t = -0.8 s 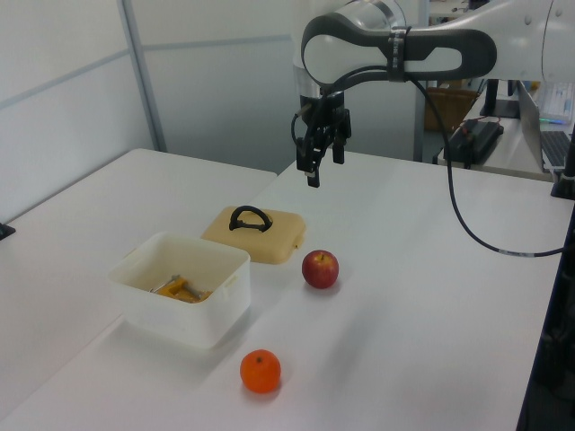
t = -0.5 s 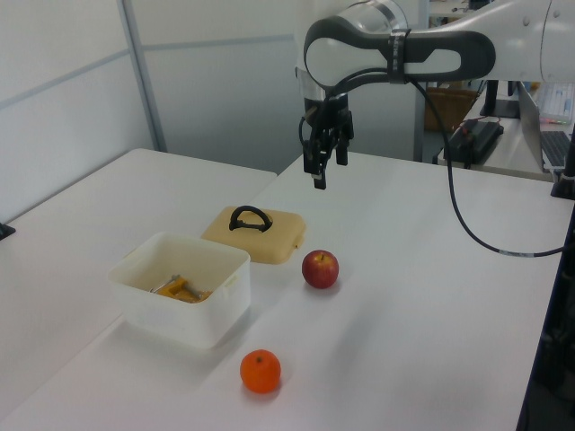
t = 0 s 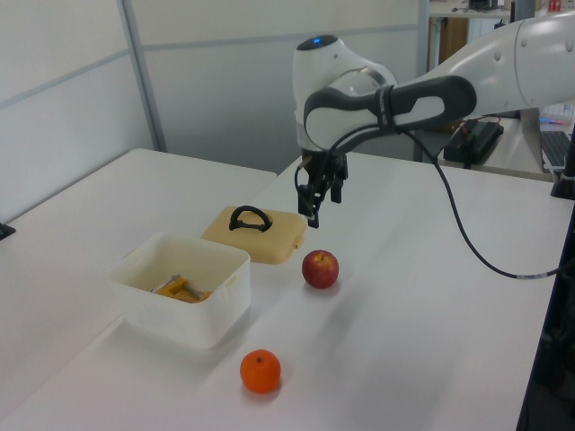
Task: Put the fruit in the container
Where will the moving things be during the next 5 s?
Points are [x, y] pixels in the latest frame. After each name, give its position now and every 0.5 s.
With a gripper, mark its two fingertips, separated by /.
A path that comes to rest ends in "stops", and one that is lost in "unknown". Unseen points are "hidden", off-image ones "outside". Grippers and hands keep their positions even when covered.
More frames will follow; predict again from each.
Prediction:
red apple: [320, 269] [320, 269] [321, 268] [320, 268] [307, 246] [276, 220] [240, 236] [172, 272] [177, 274] stops
gripper: [335, 202]/[314, 225] [336, 228]/[316, 254] [336, 241]/[317, 269] [334, 258]/[314, 287] [329, 254]/[310, 280] [293, 201]/[263, 215] [255, 230]/[218, 240] [242, 237]/[200, 248] [263, 269]/[231, 297] [267, 330]/[239, 365] [279, 349]/[254, 388]

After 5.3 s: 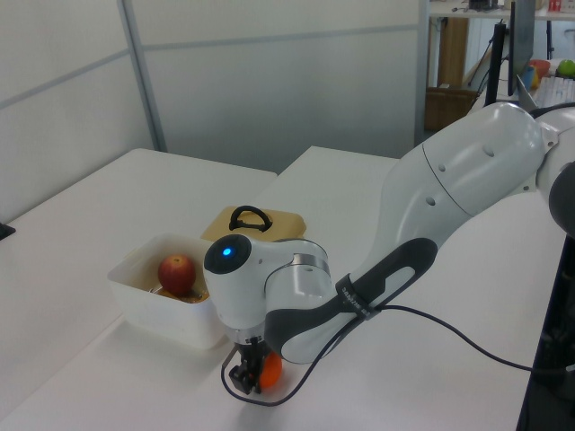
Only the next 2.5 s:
orange: [261, 368] [236, 312] [219, 249] [211, 268] [220, 283] [220, 283]
gripper: [278, 359]/[257, 391] [255, 312]/[228, 338] [237, 254]/[204, 267] [228, 260]/[191, 269] [237, 251]/[198, 267] [300, 214]/[273, 238]

